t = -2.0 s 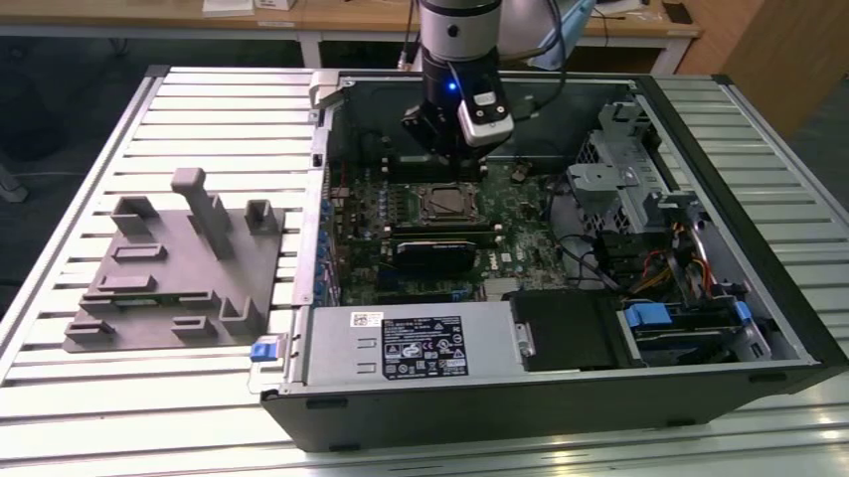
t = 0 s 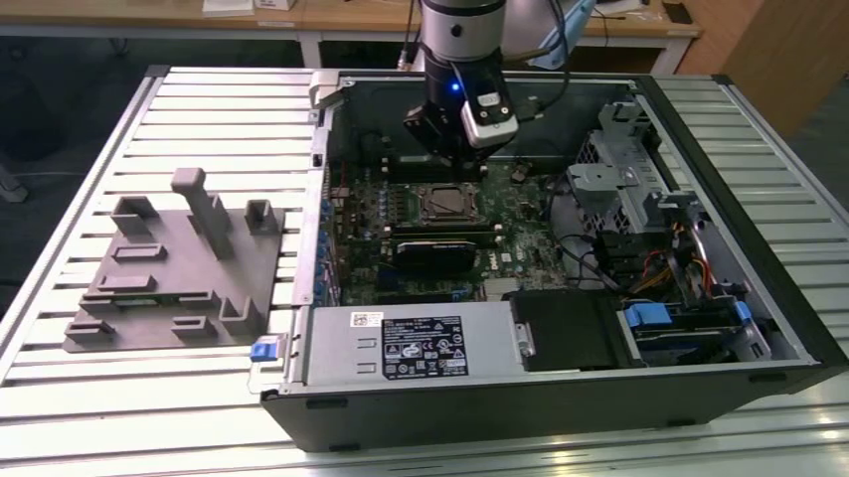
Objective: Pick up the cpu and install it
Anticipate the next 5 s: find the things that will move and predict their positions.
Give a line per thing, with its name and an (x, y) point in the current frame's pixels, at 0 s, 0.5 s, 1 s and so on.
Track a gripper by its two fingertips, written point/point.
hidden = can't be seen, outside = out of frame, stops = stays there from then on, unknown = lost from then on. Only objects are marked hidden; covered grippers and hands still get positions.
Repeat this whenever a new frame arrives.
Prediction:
gripper: (457, 185)/(457, 184) (458, 186)/(457, 186) (458, 187)/(458, 187) (458, 188)/(458, 188) (458, 189)/(458, 189) (459, 190)/(458, 190) (459, 191)/(458, 191) (459, 194)/(459, 194) (460, 197)/(460, 197) (460, 202)/(459, 202) (459, 207)/(458, 207)

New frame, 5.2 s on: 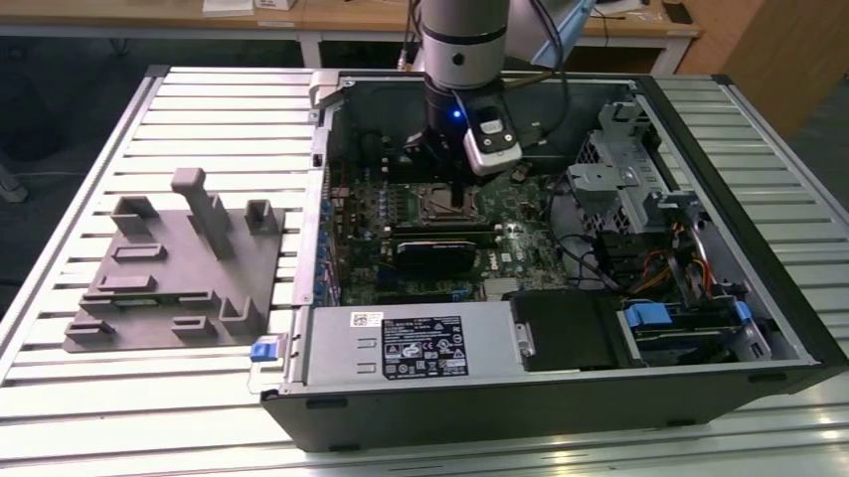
gripper: (458, 209)/(457, 208) (454, 211)/(454, 211) (451, 213)/(450, 213) (448, 214)/(447, 214) (445, 217)/(445, 217) (443, 220)/(442, 220) (440, 221)/(440, 221) (437, 221)/(436, 221) stops

